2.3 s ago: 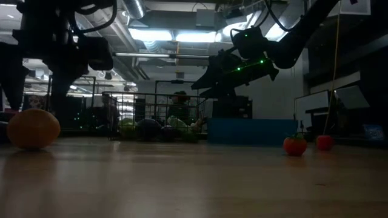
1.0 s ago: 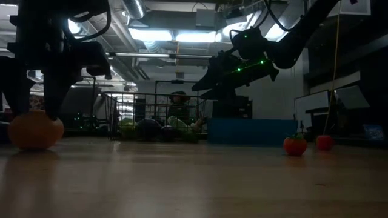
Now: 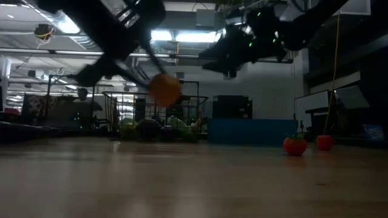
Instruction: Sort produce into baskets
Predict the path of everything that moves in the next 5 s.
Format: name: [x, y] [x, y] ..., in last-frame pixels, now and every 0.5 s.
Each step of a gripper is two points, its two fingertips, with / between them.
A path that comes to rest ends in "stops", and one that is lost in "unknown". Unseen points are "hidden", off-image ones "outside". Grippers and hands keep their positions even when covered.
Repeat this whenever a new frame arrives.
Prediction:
small red fruit: [324, 143] [324, 143] [324, 143] [324, 143] [324, 143] [324, 143] [324, 143] [324, 143] [325, 143] [308, 134] [280, 106]
robot's left gripper: [151, 89]/[164, 76] [205, 63]/[211, 51] [223, 70]/[231, 64] [219, 82]/[231, 76] [219, 82]/[231, 76] [219, 82]/[231, 76] [219, 82]/[231, 76] [219, 82]/[231, 76] [219, 82]/[231, 76] [219, 82]/[231, 76] [212, 63]/[223, 58]
robot's right gripper: [201, 54]/[204, 66] [228, 12]/[229, 26] [239, 12]/[242, 25] [240, 21]/[243, 34] [260, 53]/[264, 66] [289, 77]/[295, 88] [315, 109]/[324, 115] [320, 129]/[331, 134] [324, 141]/[333, 143] [315, 142]/[320, 144] [266, 96]/[271, 99]

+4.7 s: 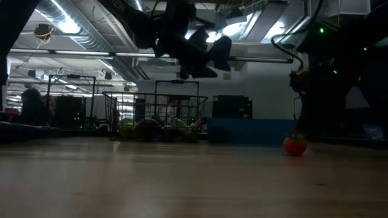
small red fruit: [299, 129] [268, 91] [260, 91] [258, 98] [256, 98] hidden hidden hidden hidden hidden hidden
long dark eggplant: [25, 133] [25, 133] [25, 133] [25, 133] [25, 133] [25, 133] [25, 132] [44, 122] [87, 101] [155, 76] [148, 94]
robot's left gripper: [219, 75]/[231, 70] [196, 60]/[207, 57] [125, 65]/[132, 62] [63, 83]/[69, 84] [37, 110]/[42, 113] [33, 124]/[43, 130] [29, 137]/[40, 142] [45, 135]/[51, 137] [117, 112]/[123, 105] [180, 54]/[184, 46] [156, 84]/[162, 82]
robot's right gripper: [299, 131]/[303, 135] [261, 85]/[265, 87] [261, 101]/[266, 102] [255, 97]/[260, 99] [253, 98]/[259, 100] [248, 92]/[258, 97] [248, 92]/[258, 96] [243, 89]/[250, 96] [242, 86]/[248, 95] [242, 81]/[245, 92] [242, 81]/[245, 92]

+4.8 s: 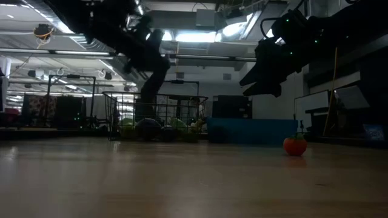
red tomato with green stem: [295, 146] [295, 146] [295, 146] [295, 146] [292, 145] [290, 144] [280, 135] [239, 95] [227, 85] [234, 94] [241, 102]
long dark eggplant: [153, 85] [140, 107] [130, 125] stops
robot's left gripper: [166, 70]/[171, 67] [154, 96]/[159, 95] [149, 103]/[158, 103] [149, 103]/[159, 102] [149, 103]/[159, 102] [149, 103]/[159, 102] [149, 102]/[159, 101] [151, 76]/[159, 74] [143, 43]/[145, 39] [142, 19]/[142, 18] [115, 28]/[115, 28]
robot's right gripper: [242, 81]/[245, 92] [242, 81]/[245, 92] [243, 76]/[244, 90] [268, 81]/[262, 95] [296, 118]/[283, 123] [300, 154]/[287, 151] [285, 146]/[280, 145] [232, 95]/[231, 96] [229, 84]/[232, 83] [242, 93]/[245, 93] [242, 101]/[245, 101]

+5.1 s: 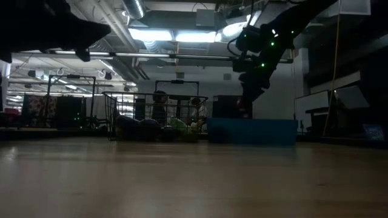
red tomato with green stem: [242, 105] [242, 113] hidden hidden hidden hidden hidden hidden hidden hidden hidden
robot's left gripper: [111, 29]/[111, 28] [106, 36]/[106, 36] [107, 44]/[107, 44] [104, 55]/[104, 55] stops
robot's right gripper: [242, 106]/[245, 105] [242, 120]/[245, 119] [243, 119]/[248, 118] [254, 78]/[257, 82] [280, 78]/[280, 90] [293, 90]/[293, 92] [292, 88]/[292, 88] [292, 89]/[292, 89] [294, 85]/[294, 85] [304, 79]/[304, 80] [303, 79]/[303, 79]

